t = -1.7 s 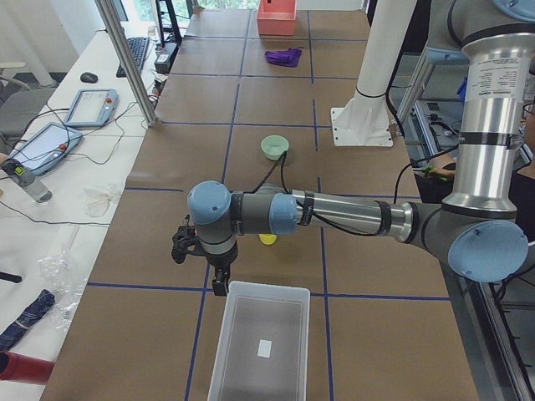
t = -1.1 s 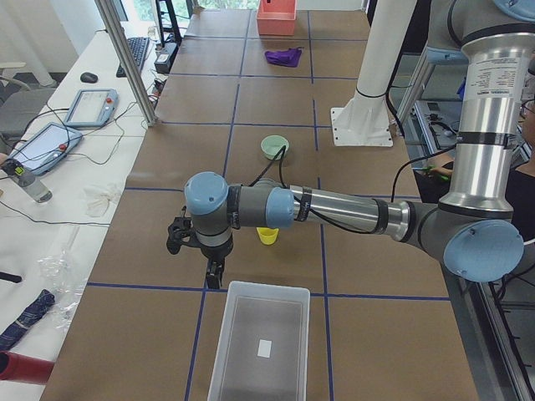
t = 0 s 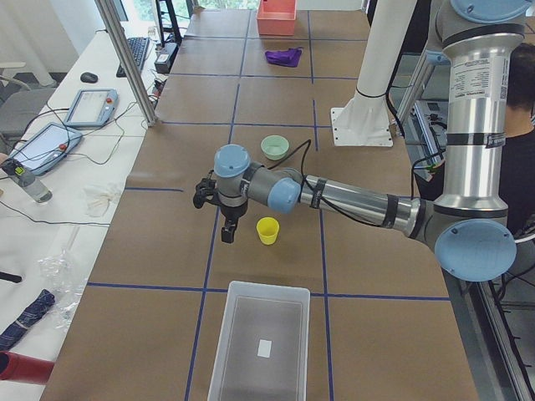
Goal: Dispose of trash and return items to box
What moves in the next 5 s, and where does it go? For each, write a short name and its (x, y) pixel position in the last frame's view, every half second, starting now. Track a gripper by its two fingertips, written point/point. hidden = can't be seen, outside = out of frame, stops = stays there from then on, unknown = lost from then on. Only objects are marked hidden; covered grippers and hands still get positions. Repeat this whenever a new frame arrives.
yellow cup: (267, 231) (267, 231) (267, 231) (267, 226) (267, 217) (267, 208) (251, 208) (229, 211) (208, 224) (201, 245) (199, 267)
robot's left gripper: (230, 241)/(239, 217) (261, 242)/(265, 219) (268, 247)/(270, 224) (266, 249)/(267, 234) (264, 237)/(264, 236) (267, 219)/(267, 218) (259, 214)/(259, 213) (226, 218)/(226, 217) (197, 229)/(197, 228) (192, 249)/(192, 248) (189, 274)/(190, 273)
robot's right gripper: (266, 3)/outside (266, 5)/outside (265, 5)/outside (264, 4)/outside (263, 4)/outside (263, 10)/(264, 4) (266, 27)/(268, 21) (272, 49)/(274, 42) (281, 62)/(281, 54) (286, 65)/(285, 56) (287, 63)/(287, 60)

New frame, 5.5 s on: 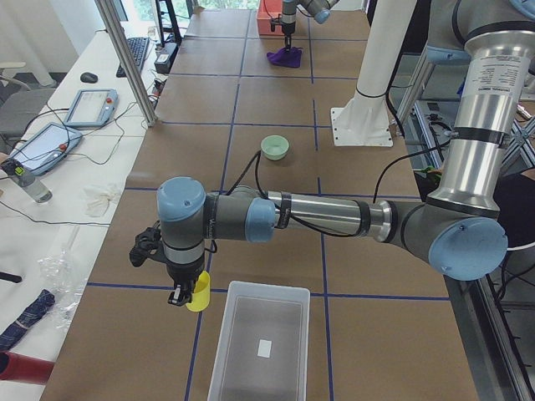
yellow cup: (196, 291) (220, 300) (243, 308) (257, 307) (268, 307) (269, 312) stops
purple cloth: (285, 57) (280, 47) (276, 37) (271, 21) (268, 7) (269, 4) (270, 3) (272, 2) (274, 2) (275, 6) (276, 10)
robot's left gripper: (191, 305)/(191, 304) (221, 321)/(221, 319) (250, 314)/(250, 313) (260, 312)/(260, 311) (262, 315)/(262, 314) (261, 315)/(263, 311) (249, 317)/(261, 290) (235, 293)/(250, 265) (214, 249)/(225, 223) (220, 212)/(228, 188) (241, 188)/(245, 165)
robot's right gripper: (287, 53)/(287, 52) (281, 36)/(282, 36) (275, 18)/(275, 17) (271, 4)/(271, 4) outside outside outside outside outside outside outside

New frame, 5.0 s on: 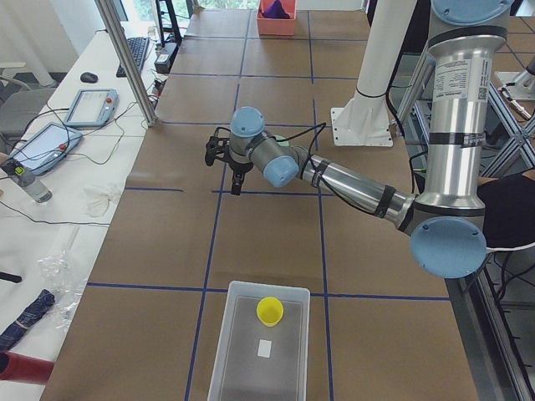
pale green bowl: (274, 148) (274, 148) (274, 148) (274, 148) (274, 148) (274, 148) (269, 138) (259, 139) (241, 158) (223, 177) (212, 210)
robot's left gripper: (240, 189)/(244, 166) (255, 170)/(255, 149) (269, 160)/(267, 141) (275, 158)/(272, 142) (275, 163)/(272, 150) (275, 164)/(275, 160) (279, 155)/(279, 154) (262, 145)/(262, 144) (242, 150)/(242, 150) (224, 173)/(224, 172) (199, 222)/(199, 221)
robot's right gripper: outside outside outside outside outside outside outside outside (266, 1)/outside (262, 4)/outside (261, 4)/outside

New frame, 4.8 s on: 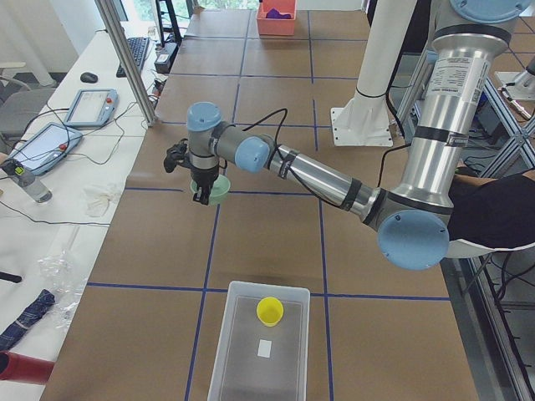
pale green bowl: (211, 189) (214, 250) (218, 308) (235, 335) (252, 362) (263, 381) stops
robot's left gripper: (206, 203)/(206, 202) (192, 263)/(193, 263) (213, 333)/(214, 332) (251, 370)/(251, 369) (256, 386)/(257, 383) (250, 395)/(255, 368) (220, 366)/(232, 332) (197, 331)/(215, 300) (207, 295)/(224, 268) (218, 286)/(229, 258) (222, 288)/(232, 258)

